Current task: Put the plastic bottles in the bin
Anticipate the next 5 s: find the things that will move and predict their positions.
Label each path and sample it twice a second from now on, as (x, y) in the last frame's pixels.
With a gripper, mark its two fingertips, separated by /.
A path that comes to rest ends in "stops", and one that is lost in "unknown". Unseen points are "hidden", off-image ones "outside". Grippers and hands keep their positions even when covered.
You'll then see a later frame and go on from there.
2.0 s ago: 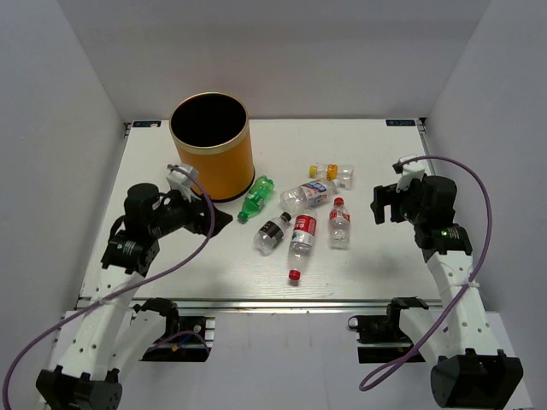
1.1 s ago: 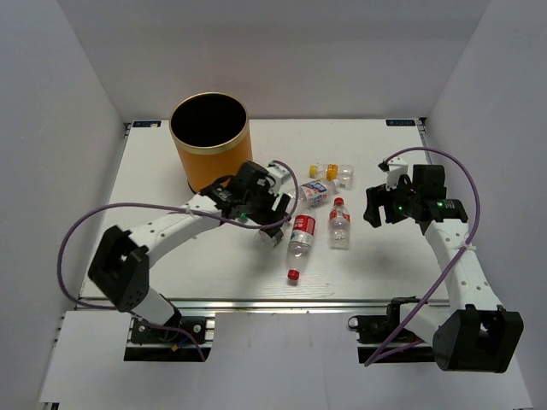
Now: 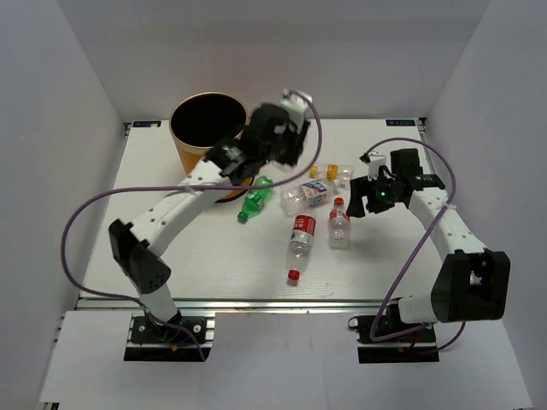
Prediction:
clear bottle with black label: (291, 149) (231, 96) hidden hidden (215, 151) (215, 151) hidden hidden hidden hidden hidden
small red-capped bottle: (339, 225) (339, 225) (341, 224) (341, 195) (315, 118) (246, 105) (215, 119) (216, 150) (216, 150) (216, 150) hidden
large red-label bottle: (301, 243) (301, 243) (301, 243) (301, 243) (301, 243) (301, 243) (301, 243) (303, 240) (315, 234) (321, 226) (281, 167)
robot's left gripper: (287, 144)/(300, 150) (211, 90)/(226, 89) (188, 111)/(217, 110) (257, 168)/(284, 178) (254, 232)/(279, 241) (265, 245)/(290, 252) (273, 255)/(298, 264) (274, 257)/(300, 266) (290, 248)/(315, 256) (305, 233)/(327, 243) (307, 200)/(319, 206)
robot's right gripper: (347, 213)/(366, 207) (335, 219)/(356, 215) (334, 226)/(357, 221) (341, 227)/(347, 225) (309, 97)/(321, 88) (234, 116)/(240, 107) (204, 113)/(211, 96) (220, 107)/(234, 90) (302, 104)/(321, 90) (325, 131)/(344, 120) (362, 130)/(373, 127)

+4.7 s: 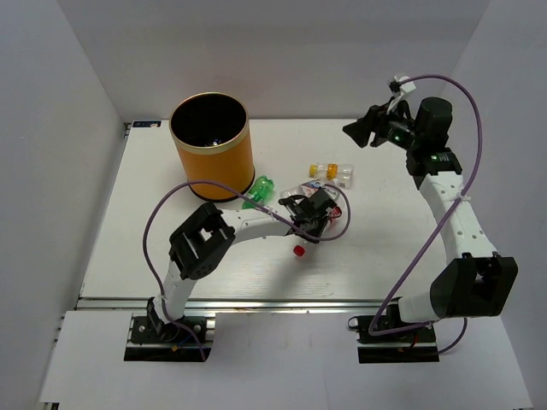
large red-label bottle: (320, 223) (250, 123) (206, 76) (214, 143) hidden (215, 143) (215, 143) (215, 143) (216, 139) (216, 131) (216, 131)
small yellow-capped bottle: (332, 173) (332, 173) (332, 173) (332, 173) (332, 173) (332, 173) (307, 118) (246, 107) (205, 118) (195, 143) hidden
robot's left gripper: (310, 235)/(317, 238) (262, 119)/(278, 120) (201, 99)/(214, 95) (198, 113)/(227, 110) (254, 150)/(279, 162) (286, 174)/(307, 190) (260, 205)/(281, 221) (241, 240)/(262, 252) (238, 238)/(262, 247) (245, 213)/(271, 223) (247, 197)/(271, 209)
robot's right gripper: (344, 126)/(356, 121) (360, 142)/(382, 137) (355, 153)/(375, 143) (345, 145)/(361, 130) (326, 172)/(335, 155) (331, 182)/(335, 172) (302, 131)/(309, 116) (228, 87)/(234, 68) (197, 118)/(205, 93) (303, 70)/(303, 70) (337, 161)/(342, 156)

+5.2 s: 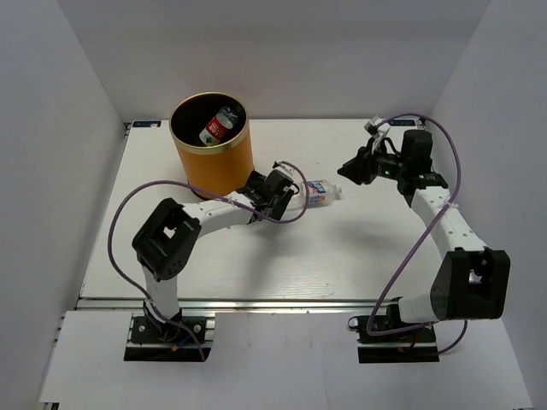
green bottle: hidden (258, 199) (260, 200) (255, 166) (213, 91) hidden (196, 135) stops
clear bottle with blue and orange label: (311, 194) (311, 194) (311, 194) (314, 197) (314, 197) (314, 197) (314, 197) (314, 191) (309, 176) (249, 116) (211, 113)
robot's left gripper: (249, 196)/(272, 208) (244, 198)/(264, 209) (250, 201)/(265, 209) (270, 148)/(290, 155) (210, 102)/(233, 98) (194, 115)/(225, 113) (173, 138)/(209, 136) (177, 176)/(210, 174) (180, 192)/(211, 189) (195, 227)/(223, 223) (195, 231)/(222, 226)
robot's right gripper: (338, 170)/(343, 165) (339, 177)/(344, 172) (336, 184)/(347, 174) (337, 190)/(350, 173) (340, 191)/(353, 172) (339, 191)/(338, 165) (320, 205)/(307, 183) (311, 213)/(301, 193) (298, 189)/(294, 173) (229, 90)/(234, 65) (188, 128)/(196, 100)

